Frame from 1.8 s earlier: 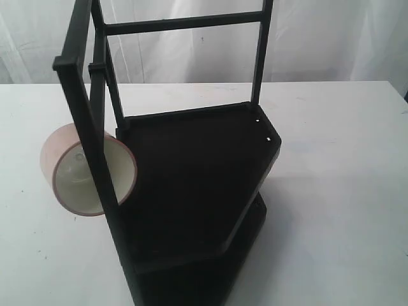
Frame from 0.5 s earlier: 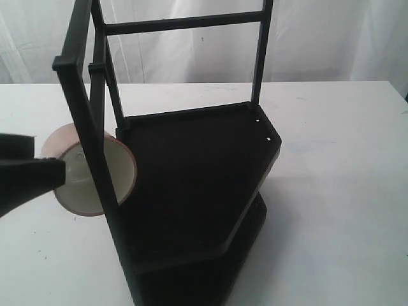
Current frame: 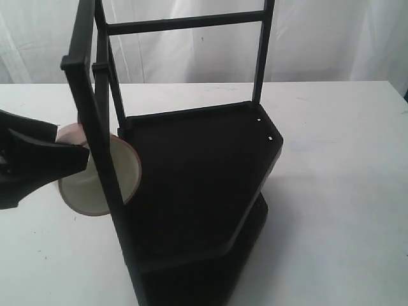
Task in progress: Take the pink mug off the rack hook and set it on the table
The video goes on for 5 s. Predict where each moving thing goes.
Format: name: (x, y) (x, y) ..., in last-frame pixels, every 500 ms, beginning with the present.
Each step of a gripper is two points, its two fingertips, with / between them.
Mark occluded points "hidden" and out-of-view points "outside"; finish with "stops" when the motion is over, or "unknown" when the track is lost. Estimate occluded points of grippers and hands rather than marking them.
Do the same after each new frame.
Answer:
pink mug: (98, 168) (96, 162) (92, 157) (88, 155) (88, 152) (99, 138) (76, 124) (5, 165) (11, 190) (23, 214) (30, 220)
black metal rack: (186, 173) (193, 173) (198, 172) (198, 172) (198, 172) (200, 172) (206, 173) stops
robot's left gripper: (58, 141)/(92, 159) (59, 162)/(91, 186) (35, 141)/(74, 151) (55, 139)/(92, 142) (72, 138)/(108, 137) (89, 139)/(109, 136) (67, 117)/(89, 118) outside outside outside/(17, 224) (8, 227)/(31, 229)

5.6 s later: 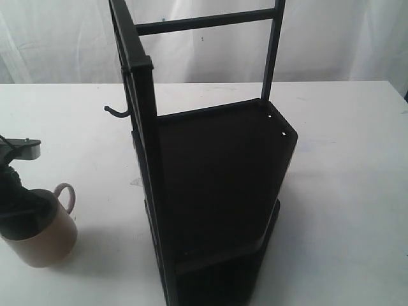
robot's left gripper: (15, 238)/(38, 239) (17, 244)/(40, 244) (11, 246)/(46, 247) (7, 226)/(45, 227) (7, 197)/(28, 197) outside outside outside outside outside outside

